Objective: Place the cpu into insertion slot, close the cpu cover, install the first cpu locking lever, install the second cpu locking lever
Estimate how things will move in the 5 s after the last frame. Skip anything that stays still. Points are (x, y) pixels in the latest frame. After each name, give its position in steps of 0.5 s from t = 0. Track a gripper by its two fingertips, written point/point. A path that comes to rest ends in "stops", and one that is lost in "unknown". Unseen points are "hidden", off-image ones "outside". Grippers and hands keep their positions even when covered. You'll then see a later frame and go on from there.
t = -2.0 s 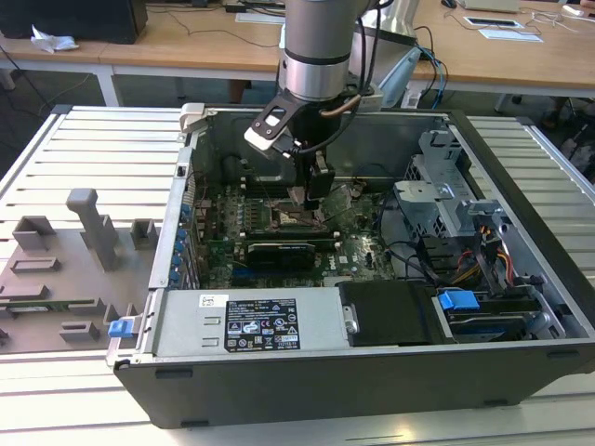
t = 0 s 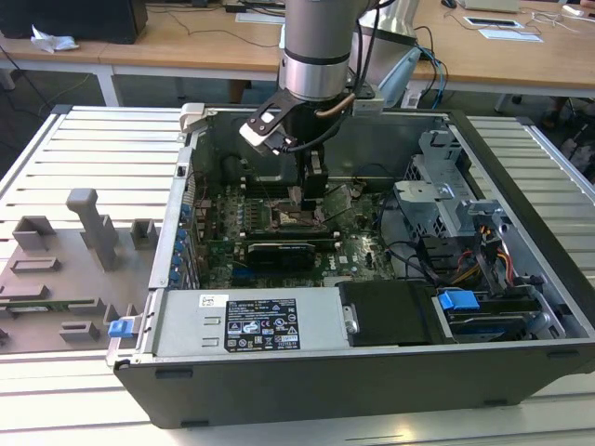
silver cpu chip: (303, 195) (303, 196) (303, 197) (303, 198) (303, 199) (303, 203) (303, 204) (303, 206) stops
gripper: (307, 209)/(304, 190) (307, 209)/(304, 190) (307, 209)/(304, 190) (306, 211)/(304, 192) (306, 213)/(303, 194) (306, 216)/(303, 197) (305, 218)/(303, 199) (305, 219)/(303, 200) (305, 222)/(302, 203) stops

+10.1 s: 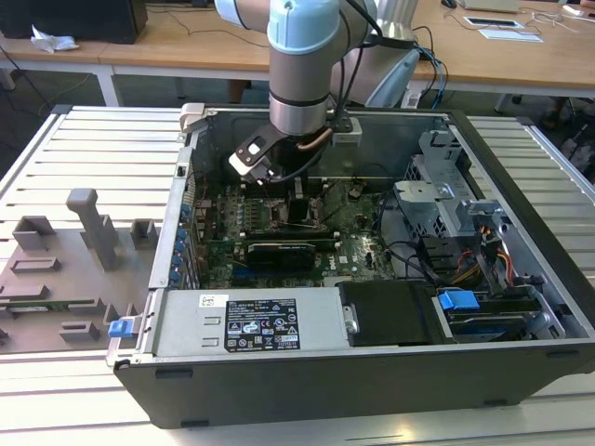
gripper: (294, 227)/(292, 205) (293, 226)/(291, 205) (294, 222)/(291, 200) (294, 215)/(292, 197) (294, 193)/(294, 192) (295, 186)/(295, 186) (295, 179)/(295, 179) (296, 174)/(296, 174) (296, 171)/(296, 171) (296, 165)/(296, 165) (297, 161)/(297, 161)

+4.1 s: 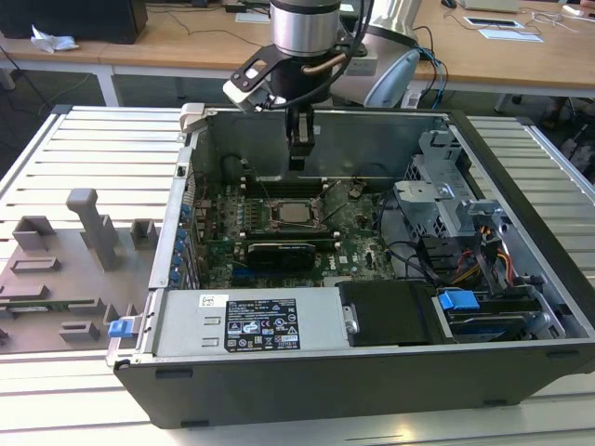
gripper: (296, 170)/(296, 170) (296, 164)/(296, 163) (297, 161)/(297, 161) (297, 161)/(297, 161) (299, 161)/(299, 161) (314, 161)/(314, 161) (325, 161)/(325, 161) (335, 161)/(335, 161) (345, 161)/(345, 161) (351, 162)/(351, 161) (356, 163)/(356, 163)

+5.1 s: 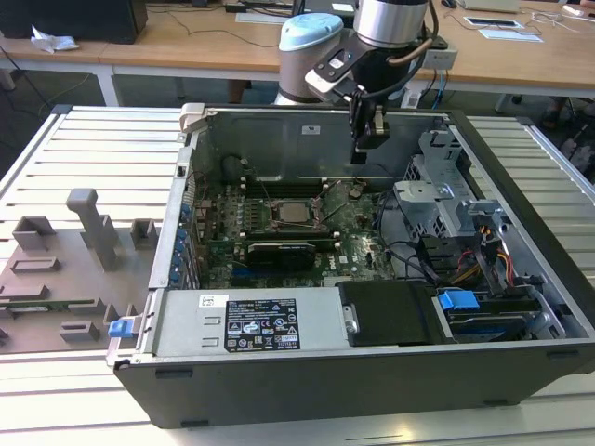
metal cpu cover frame: (334, 201) (334, 201) (334, 201) (334, 201) (334, 201) (334, 201) (333, 201) (330, 200) (325, 199) (319, 199) (316, 199)
gripper: (356, 163)/(356, 163) (357, 167)/(357, 167) (357, 171)/(356, 171) (355, 179)/(355, 178) (355, 185)/(355, 185) (354, 189)/(354, 189) (353, 194)/(353, 193) (348, 194)/(348, 194) (340, 194)/(340, 194) (333, 194)/(333, 194) (329, 194)/(329, 194)

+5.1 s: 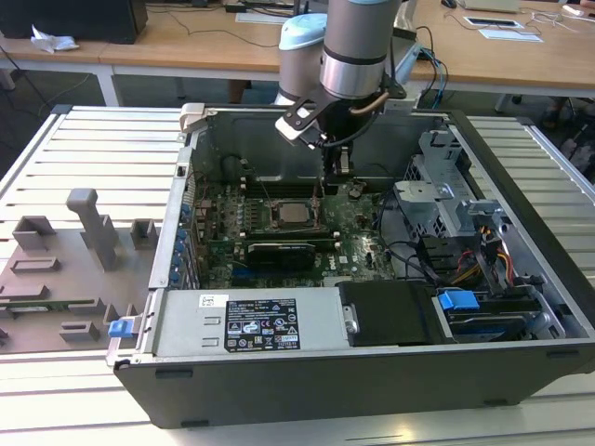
metal cpu cover frame: (315, 199) (302, 208) (295, 213) stops
gripper: (328, 194)/(328, 194) (325, 194)/(325, 194) (322, 194)/(322, 194) (318, 194)/(318, 194) (311, 194)/(311, 194) (306, 194)/(306, 194) (301, 194)/(301, 194) (296, 195)/(296, 194) (292, 195)/(292, 195) (290, 197)/(290, 197) (288, 201)/(288, 201)

